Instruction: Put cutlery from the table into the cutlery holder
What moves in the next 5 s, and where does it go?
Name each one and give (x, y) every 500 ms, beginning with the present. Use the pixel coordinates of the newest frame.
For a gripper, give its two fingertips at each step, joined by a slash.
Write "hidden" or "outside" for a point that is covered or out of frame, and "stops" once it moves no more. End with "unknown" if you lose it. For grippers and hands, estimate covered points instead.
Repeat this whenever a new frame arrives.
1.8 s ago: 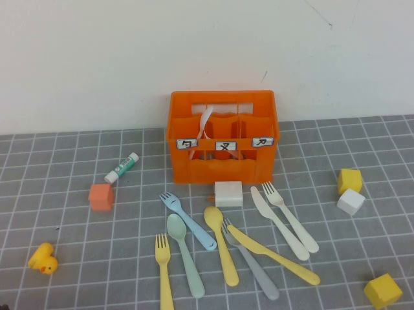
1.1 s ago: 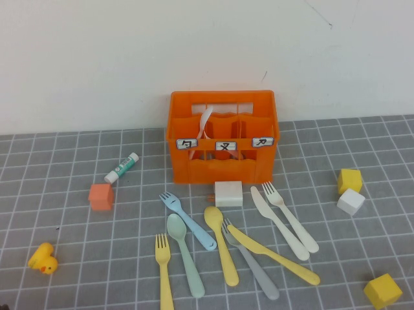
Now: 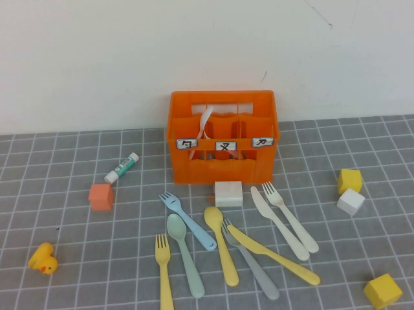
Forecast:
yellow plastic fork: (164, 273) (164, 273) (164, 273) (164, 273) (164, 273) (164, 273) (164, 273) (163, 273) (155, 267) (162, 173) (155, 61)
robot's left gripper: outside outside outside (59, 280)/(59, 280) (154, 299)/(154, 299) (161, 272)/(179, 273) (156, 286)/(175, 287) (159, 282)/(176, 284) (156, 276)/(163, 277) (162, 184)/(169, 184) (156, 49)/(163, 49)

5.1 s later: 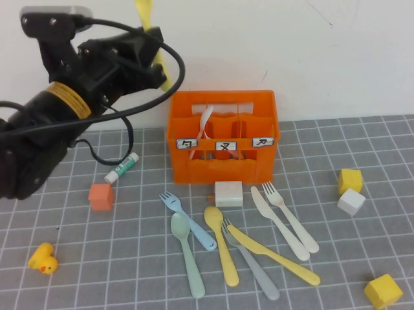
yellow plastic fork: (153, 39) (189, 58) (213, 83) (212, 96) (224, 125) (231, 130) stops
robot's left gripper: (152, 31)/(159, 31) (180, 65)/(185, 65) (212, 84)/(218, 85) (210, 100)/(215, 101) (215, 104)/(224, 107) (213, 87)/(225, 92) (149, 10)/(150, 10) (53, 111)/(53, 111) (14, 258)/(14, 258) (9, 254)/(9, 254) (15, 258)/(15, 258)
robot's right gripper: outside outside outside outside outside outside outside (402, 199)/(402, 199) (312, 188)/(312, 188) (284, 205)/(295, 190) (283, 221)/(294, 206)

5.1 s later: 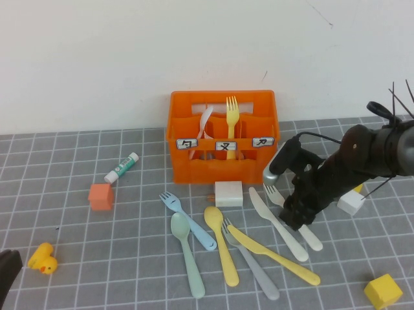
white plastic fork: (294, 218) (296, 214) (271, 163) (245, 112) (219, 61) (210, 102) (206, 118) (213, 134) (214, 138) stops
robot's left gripper: (15, 257)/(15, 257) (14, 256)/(14, 256) (14, 251)/(14, 251) (14, 249)/(14, 249) (14, 248)/(14, 248) (14, 248)/(14, 248) (14, 248)/(14, 248) (12, 249)/(12, 249) outside outside outside
robot's right gripper: (284, 219)/(293, 204) (284, 214)/(287, 210) (278, 173)/(281, 168) (257, 59)/(262, 54) (216, 62)/(220, 56) (200, 94)/(202, 89) (200, 118)/(202, 112) (197, 122)/(204, 105) outside (360, 62)/(360, 61) outside

